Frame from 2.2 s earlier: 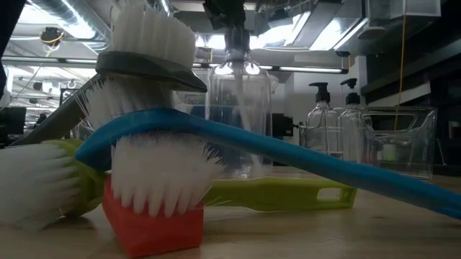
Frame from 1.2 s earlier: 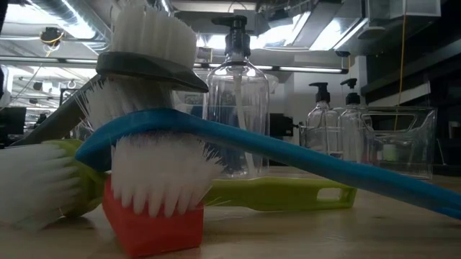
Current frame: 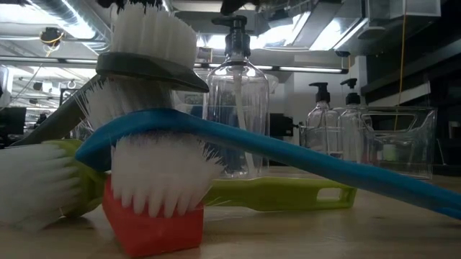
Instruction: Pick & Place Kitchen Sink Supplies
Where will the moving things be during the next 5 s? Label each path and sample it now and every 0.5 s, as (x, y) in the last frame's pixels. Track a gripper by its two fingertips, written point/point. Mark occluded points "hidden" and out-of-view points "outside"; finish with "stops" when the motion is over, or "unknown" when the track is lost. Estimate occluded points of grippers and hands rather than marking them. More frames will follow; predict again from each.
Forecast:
clear pump bottle: (236, 106) (236, 106) (236, 106) (235, 107) (231, 107) (228, 107) (225, 107) (225, 107) (225, 107) (250, 112) (354, 134)
right gripper: (225, 13)/(258, 6) (231, 13)/(260, 7) (231, 20)/(255, 20) (236, 31)/(254, 33) (226, 35)/(245, 36) (221, 27)/(246, 37) (240, 11)/(256, 27) (234, 25)/(256, 27) (221, 29)/(245, 31) (216, 35)/(240, 34) (226, 33)/(257, 26)

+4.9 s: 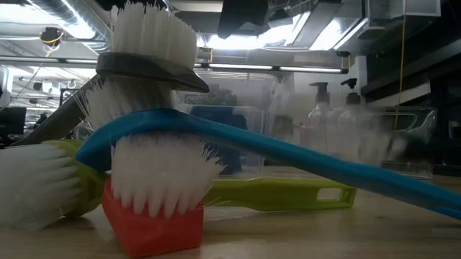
clear pump bottle: (349, 133) (375, 137) (372, 143) (370, 148) stops
gray dish brush: (112, 78) (112, 78) (94, 94) (83, 104) hidden hidden hidden hidden hidden hidden hidden
left gripper: (117, 12)/(155, 11) (117, 12)/(155, 11) (133, 23)/(168, 9) (145, 28)/(178, 6) (153, 20)/(182, 1) (160, 12)/(184, 0) (160, 15)/(184, 0) (162, 14)/(186, 0) outside outside outside
right gripper: (222, 37)/(256, 25) (245, 16)/(261, 30) outside outside (408, 40)/(434, 58) (418, 59)/(447, 86) (412, 61)/(447, 112) (421, 65)/(448, 129) (429, 129)/(452, 147) (413, 127)/(448, 153) (413, 132)/(447, 157)

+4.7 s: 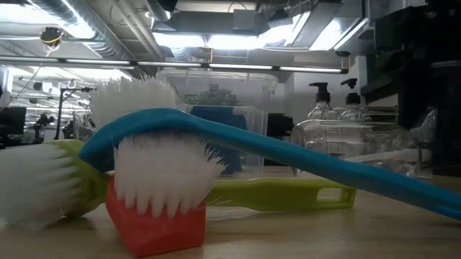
clear pump bottle: (366, 150) (370, 150) (372, 147) (353, 109) (326, 75) (299, 40) (275, 12) (263, 4) (253, 0) (244, 0) (237, 1)
left gripper: outside outside outside outside outside outside (179, 34)/(200, 7) (173, 32)/(193, 6) (168, 31)/(190, 5) (166, 32)/(192, 4) (167, 35)/(201, 5)
right gripper: (407, 126)/(447, 155) (418, 137)/(447, 158) (429, 150)/(445, 164) (425, 119)/(441, 128) (388, 89)/(406, 97) (350, 59)/(372, 66) (314, 33)/(337, 40) (284, 26)/(300, 33) (264, 20)/(277, 26) (262, 16)/(277, 20) outside

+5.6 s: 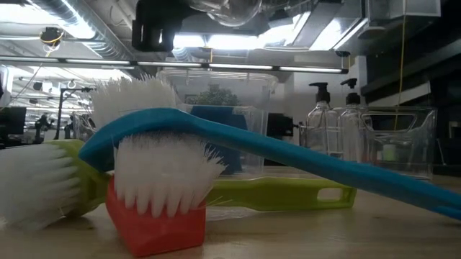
clear pump bottle: (229, 2) (220, 2) (225, 6) (230, 11) (234, 9) (234, 9) (233, 9) (234, 5) (236, 4) (238, 4) (244, 7)
gray dish brush: hidden hidden hidden hidden hidden hidden hidden (83, 210) (72, 212) stops
blue dish brush: (237, 158) (237, 158) (237, 158) (237, 158) (237, 158) (237, 158) (240, 159) (247, 159) stops
red dish brush: (148, 169) (148, 169) (148, 169) (148, 169) (148, 169) (148, 169) (150, 168) (157, 166) stops
green dish brush: (162, 187) (162, 187) (162, 187) (162, 187) (162, 187) (162, 187) (165, 187) (174, 185) (181, 185) stops
left gripper: (169, 40)/(216, 7) (173, 43)/(234, 9) (182, 34)/(245, 10) (191, 25)/(256, 11) (197, 24)/(260, 11) (197, 24)/(260, 11) (197, 20)/(260, 10) (201, 10)/(263, 7) (202, 6)/(266, 6) (205, 6)/(267, 6) (199, 12)/(276, 6)

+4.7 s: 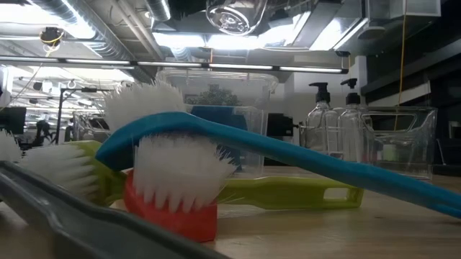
clear pump bottle: (238, 4) (249, 9) (298, 27) (347, 45) (372, 68) (370, 109) (368, 117) (371, 122) stops
left gripper: (205, 6)/(268, 6) (194, 16)/(281, 6) (190, 18)/(264, 4) (185, 19)/(248, 3) (184, 20)/(241, 2) (184, 20)/(241, 2) (184, 20)/(241, 4) (184, 20)/(241, 4) outside outside outside
right gripper: outside outside outside (349, 6)/(367, 6) (357, 24)/(376, 22) (355, 65)/(375, 62) (352, 72)/(373, 70) (350, 74)/(375, 75) (343, 66)/(376, 67) (333, 50)/(377, 49) (323, 35)/(378, 31)

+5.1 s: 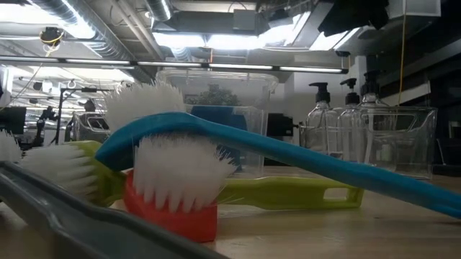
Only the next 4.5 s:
right gripper: (321, 32)/(378, 27) (321, 33)/(378, 29) (321, 34)/(379, 31) (321, 36)/(379, 34) (322, 41)/(380, 39) (322, 46)/(380, 43) stops

